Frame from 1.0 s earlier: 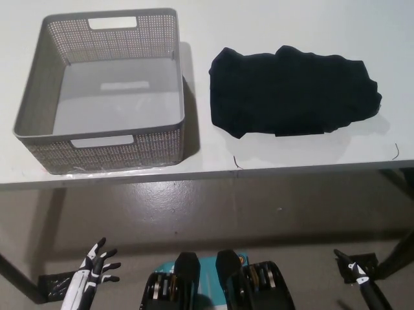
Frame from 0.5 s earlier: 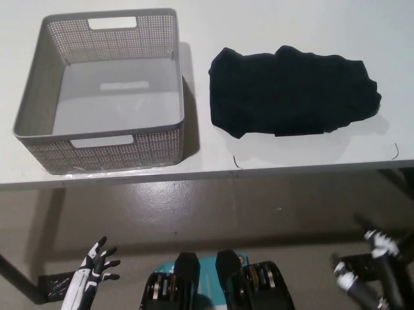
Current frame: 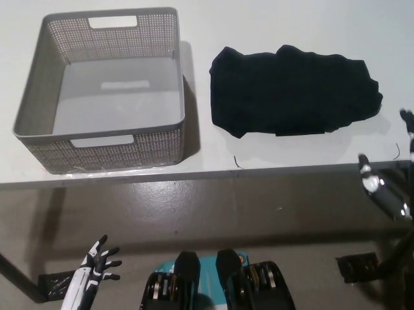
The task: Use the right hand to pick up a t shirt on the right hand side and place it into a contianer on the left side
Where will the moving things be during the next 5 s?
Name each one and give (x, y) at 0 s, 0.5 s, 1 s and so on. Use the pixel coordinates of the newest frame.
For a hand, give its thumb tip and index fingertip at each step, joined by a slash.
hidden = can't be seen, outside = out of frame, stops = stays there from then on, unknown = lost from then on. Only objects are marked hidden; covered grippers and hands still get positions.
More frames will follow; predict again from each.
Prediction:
black t-shirt: (291, 92) (291, 92) (291, 92) (291, 92) (291, 92) (291, 92) (291, 92) (290, 91) (294, 90) (299, 86) (290, 56)
left robot hand: (107, 252)/(106, 236) (107, 249)/(107, 233) (109, 246)/(109, 230) (111, 243)/(110, 227) (112, 242)/(112, 225) (114, 239)/(113, 222) (115, 227)/(115, 211) (114, 227)/(114, 211) (114, 229)/(114, 213) stops
right robot hand: (362, 155)/(402, 111) (320, 123)/(351, 79) (294, 127)/(321, 83) (286, 142)/(312, 97) (284, 147)/(310, 103) (296, 117)/(318, 71) (296, 130)/(320, 84) (294, 128)/(313, 91) (305, 109)/(316, 94) (316, 72)/(328, 55) (319, 6)/(336, 4)

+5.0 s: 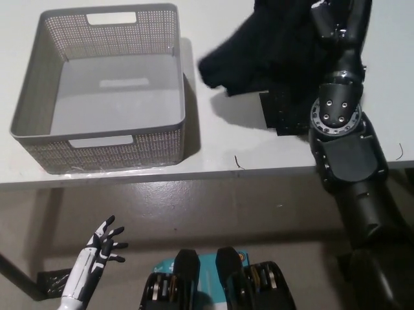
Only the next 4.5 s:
black t-shirt: (289, 53) (256, 29) (92, 31) (124, 59) (118, 75) (121, 89) (124, 90) stops
left robot hand: (113, 232)/(114, 216) (114, 235)/(114, 219) (147, 238)/(149, 222) (184, 237)/(186, 222) (189, 242)/(192, 226) (178, 248)/(180, 232) (167, 257)/(168, 240) (158, 269)/(159, 253) (141, 264)/(142, 249) (124, 256)/(125, 241)
right robot hand: (319, 0)/(336, 0) outside outside (123, 0)/(137, 0) (92, 21)/(128, 3) (128, 54)/(160, 14) (233, 128)/(255, 73) (318, 221)/(344, 177) (353, 269)/(387, 267) (373, 285)/(408, 301)

